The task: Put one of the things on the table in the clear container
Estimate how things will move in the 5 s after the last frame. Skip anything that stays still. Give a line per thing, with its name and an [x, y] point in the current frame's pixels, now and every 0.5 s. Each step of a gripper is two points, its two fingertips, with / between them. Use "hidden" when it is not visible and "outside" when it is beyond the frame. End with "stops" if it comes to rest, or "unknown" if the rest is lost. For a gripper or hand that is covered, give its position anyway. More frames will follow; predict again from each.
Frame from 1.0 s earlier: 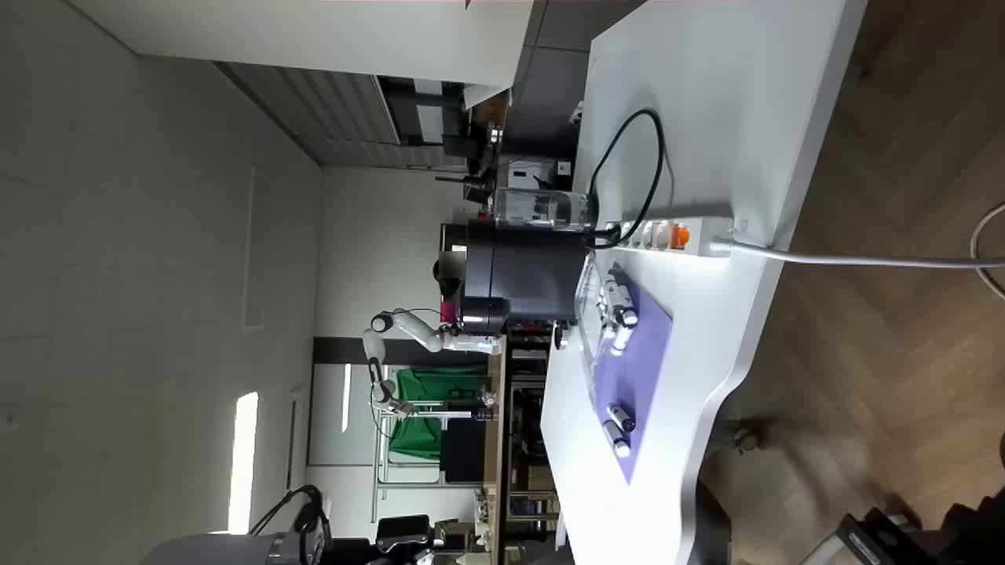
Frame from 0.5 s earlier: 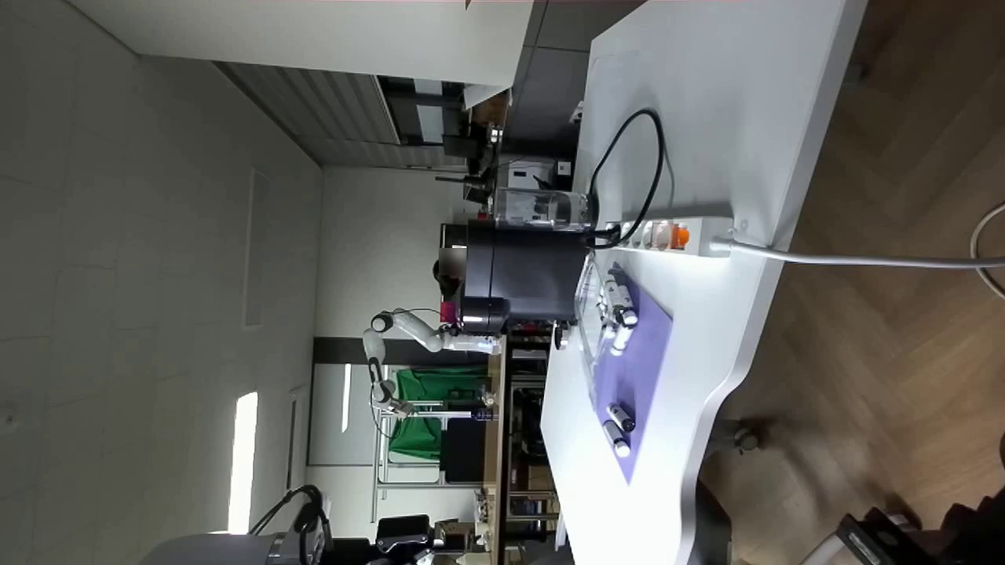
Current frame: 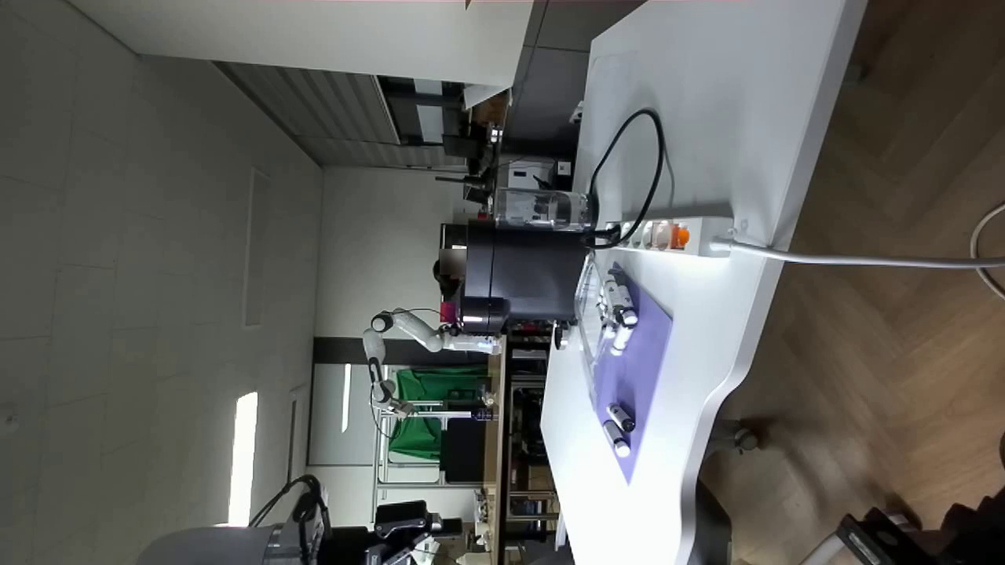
gripper: [460, 527]/outside [481, 424]/[480, 476] [534, 383]/[532, 435] [528, 383]/[527, 435] [529, 380]/[528, 431] [559, 375]/[560, 424] [587, 370]/[590, 418] [605, 372]/[608, 420] [614, 376]/[616, 423] [621, 386]/[621, 410] [623, 388]/[622, 404]

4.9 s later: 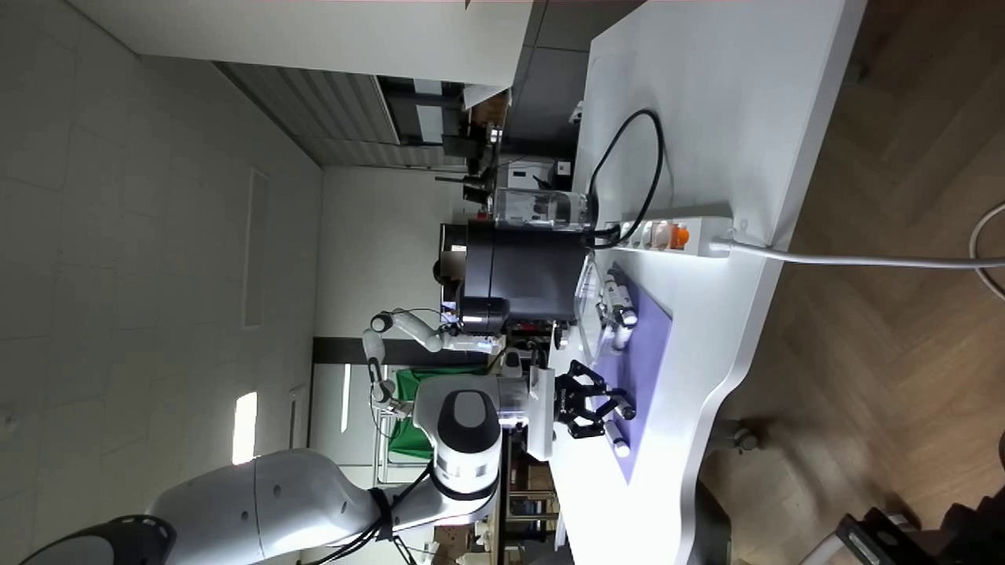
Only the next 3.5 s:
black-capped marker: [622, 405] [622, 413] [620, 417] [622, 412] [622, 399] [594, 382] [562, 366] [574, 334]
gripper: [623, 391]/[623, 401] [621, 383]/[618, 417] [621, 381]/[616, 428] [630, 384]/[625, 420] [625, 387]/[623, 400] [599, 395]/[596, 409] [570, 353]/[567, 366] [580, 317]/[577, 329]

